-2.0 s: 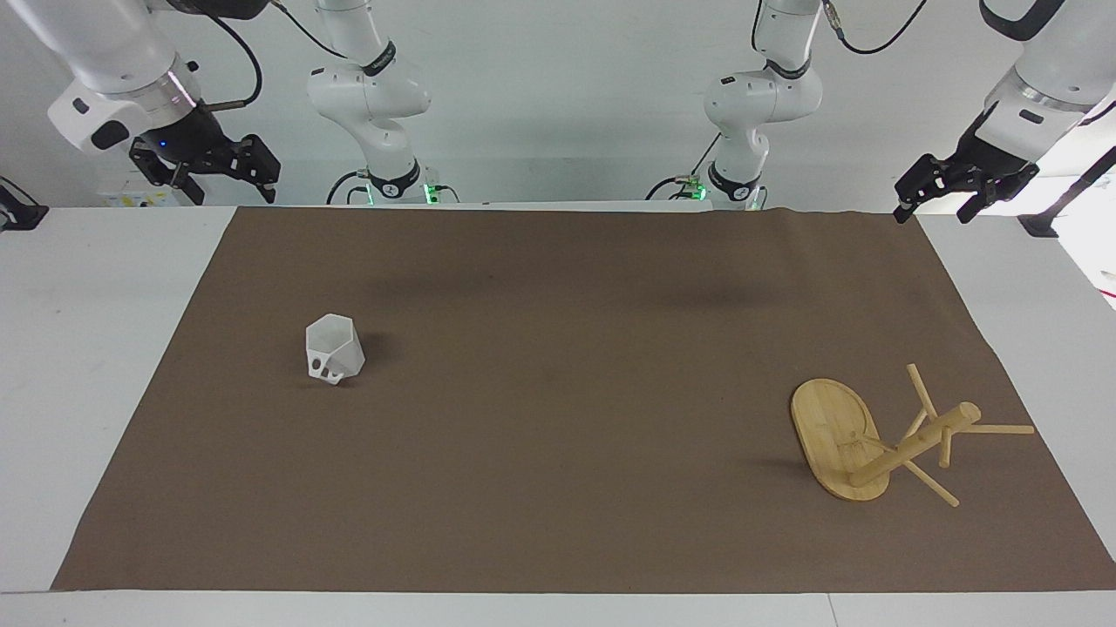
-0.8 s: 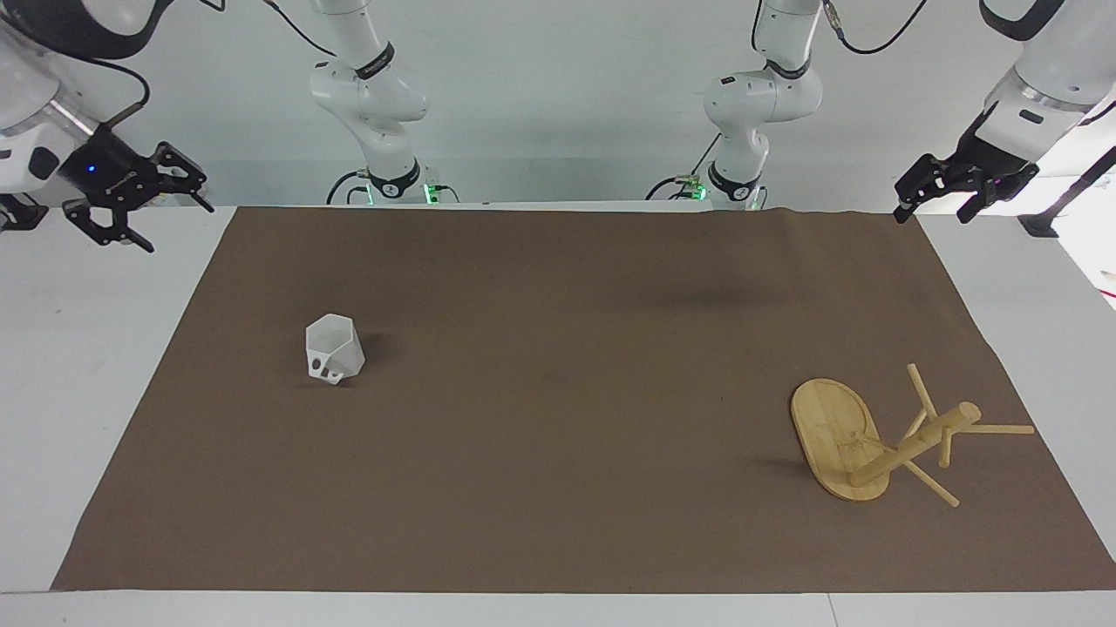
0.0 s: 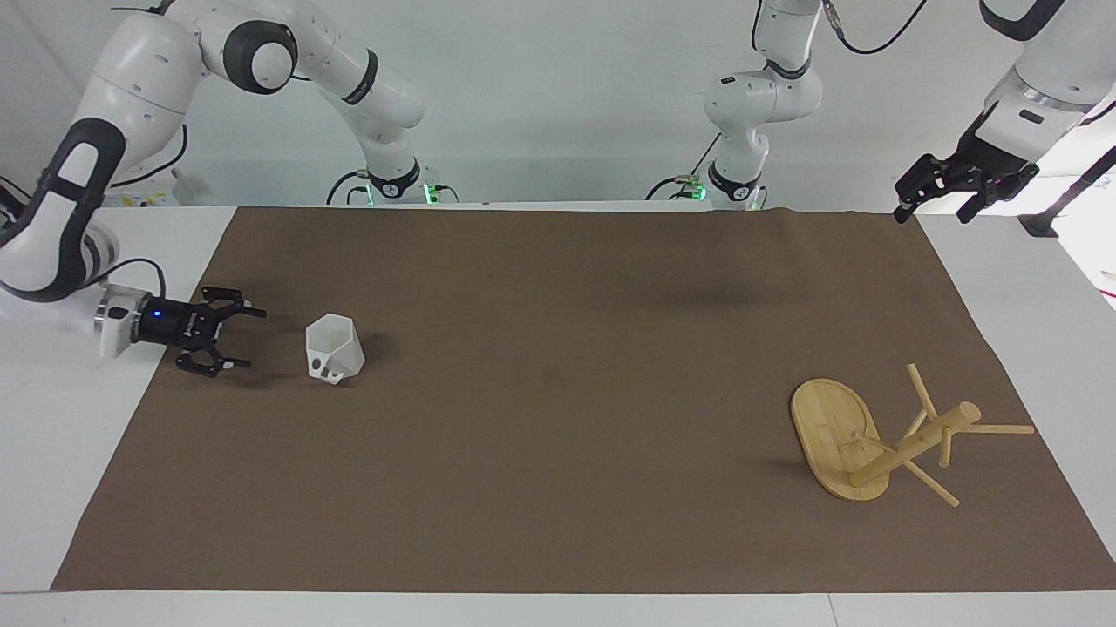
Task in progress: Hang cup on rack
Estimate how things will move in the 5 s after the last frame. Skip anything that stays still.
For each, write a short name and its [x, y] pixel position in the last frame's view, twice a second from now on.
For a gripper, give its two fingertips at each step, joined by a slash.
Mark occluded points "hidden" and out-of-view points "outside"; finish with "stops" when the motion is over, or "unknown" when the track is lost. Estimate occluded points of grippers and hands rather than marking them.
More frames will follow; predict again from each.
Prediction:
white faceted cup: [333, 348] [333, 348] [333, 348] [335, 348] [340, 345] [344, 343] [383, 347] [495, 344] [601, 333] [635, 323] [640, 320]
robot's left gripper: [903, 217]/[962, 216] [903, 217]/[962, 216] [903, 217]/[962, 216] [903, 217]/[962, 216] [903, 217]/[962, 216] [903, 217]/[962, 216] [906, 220]/[966, 219] [898, 219]/[957, 217] [759, 265]/[813, 257] [671, 297]/[717, 281] [654, 301]/[696, 285]
robot's right gripper: [253, 364]/[267, 318] [316, 374]/[326, 333] [321, 370]/[331, 330] [334, 370]/[343, 330] [349, 370]/[356, 331] [360, 366]/[365, 335] [403, 373]/[406, 340] [548, 374]/[549, 336] [618, 363]/[620, 326] [648, 345]/[649, 309] [646, 347]/[647, 311]

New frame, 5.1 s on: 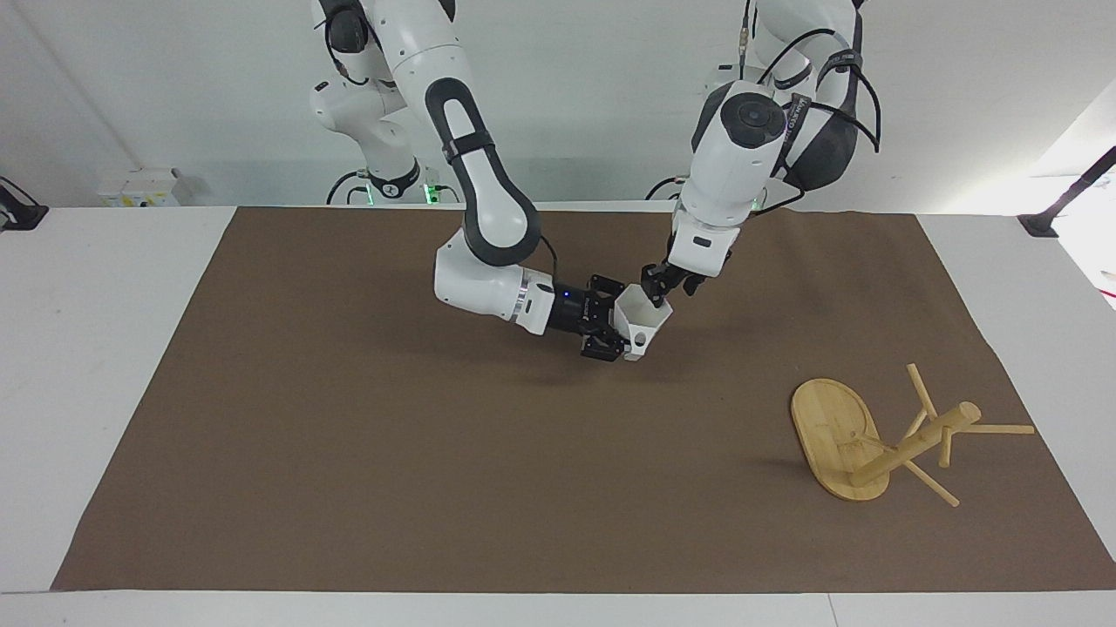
white faceted cup: [640, 320] [640, 320] [657, 330] [740, 325] [778, 324] [791, 334] [800, 363] [799, 393] [802, 403] [804, 411] [801, 403]
robot's left gripper: [656, 304]/[689, 291] [663, 314]/[665, 313] [679, 321]/[681, 321] [772, 310]/[774, 309] [808, 310]/[810, 310] [817, 314]/[819, 313] [832, 349]/[834, 348] [828, 377]/[829, 376] [833, 403]/[834, 402] [822, 385]/[823, 385] [813, 382]/[813, 382]
robot's right gripper: [646, 347]/[647, 311] [646, 348]/[647, 312] [615, 358]/[620, 312] [412, 378]/[421, 330] [288, 348]/[317, 297] [218, 267]/[274, 226] [200, 222]/[265, 208] [200, 210]/[263, 205] [203, 193]/[267, 190] stops

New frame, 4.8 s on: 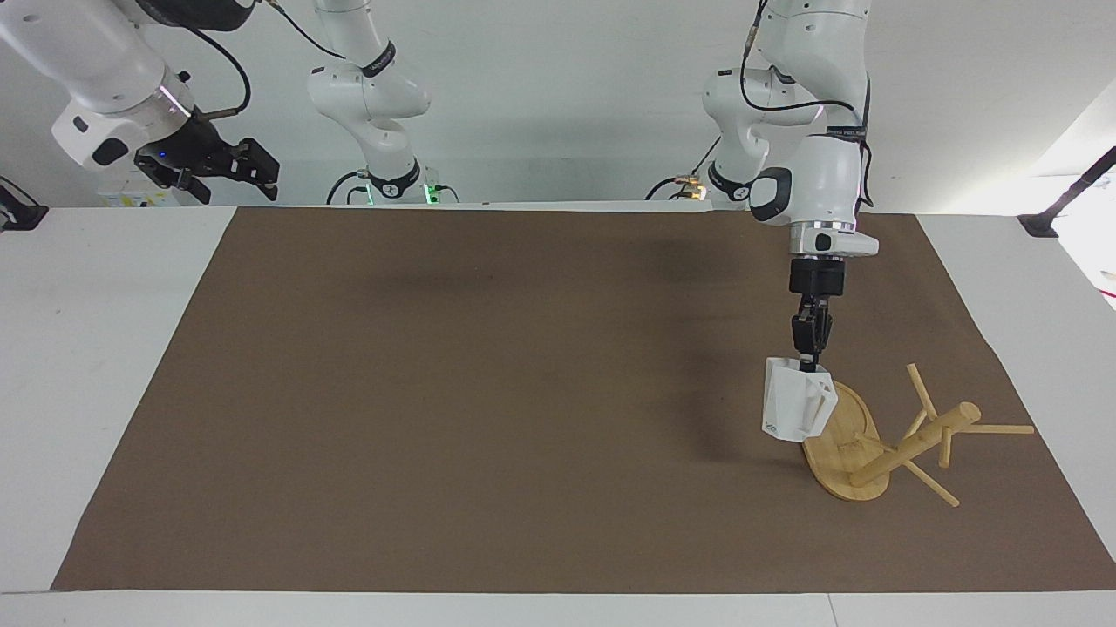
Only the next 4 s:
white faceted cup: [797, 399] [810, 412] [824, 433] [839, 438] [850, 445] [856, 450] stops
robot's left gripper: [810, 379]/[811, 378] [825, 395]/[826, 394] [833, 411]/[834, 411] [847, 414]/[847, 414] [852, 415]/[853, 413] [830, 402]/[834, 385] [837, 328]/[862, 307] [885, 243]/[942, 238] [888, 242]/[948, 244]

